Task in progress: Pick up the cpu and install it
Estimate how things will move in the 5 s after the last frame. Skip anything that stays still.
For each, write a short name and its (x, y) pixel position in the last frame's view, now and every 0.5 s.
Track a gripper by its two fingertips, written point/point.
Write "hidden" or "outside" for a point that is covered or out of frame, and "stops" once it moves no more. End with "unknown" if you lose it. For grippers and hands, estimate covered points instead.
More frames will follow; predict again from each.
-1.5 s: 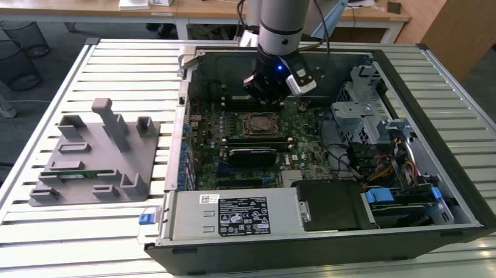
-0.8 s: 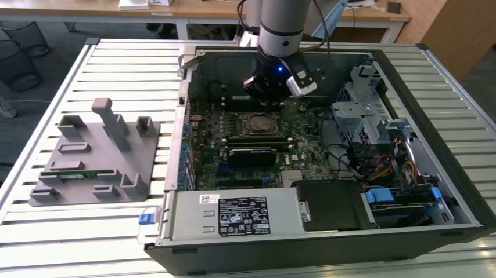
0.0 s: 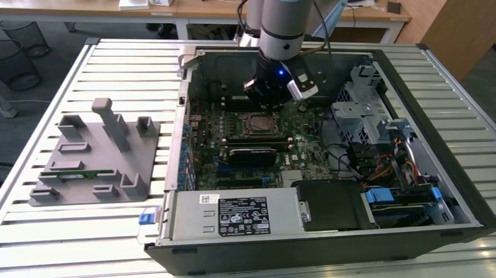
gripper: (268, 121)/(267, 121) (268, 124)/(268, 124) (269, 127)/(268, 127) (269, 123)/(269, 123) (270, 124)/(269, 124) (271, 130)/(271, 130) (270, 132)/(270, 132) (266, 134)/(266, 134) (258, 135)/(257, 135) (256, 137)/(256, 137) (256, 140)/(256, 140)

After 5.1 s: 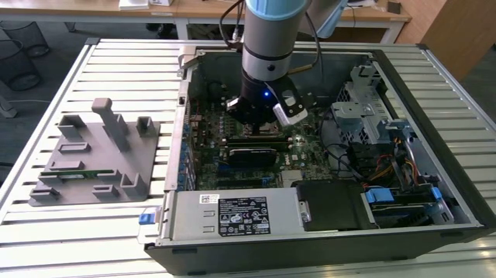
gripper: (256, 140)/(255, 140) (252, 141)/(252, 141) (251, 142)/(251, 142) (251, 141)/(251, 141) (251, 143)/(251, 143) (250, 144)/(250, 144) (247, 144)/(247, 144) (246, 145)/(246, 145) stops

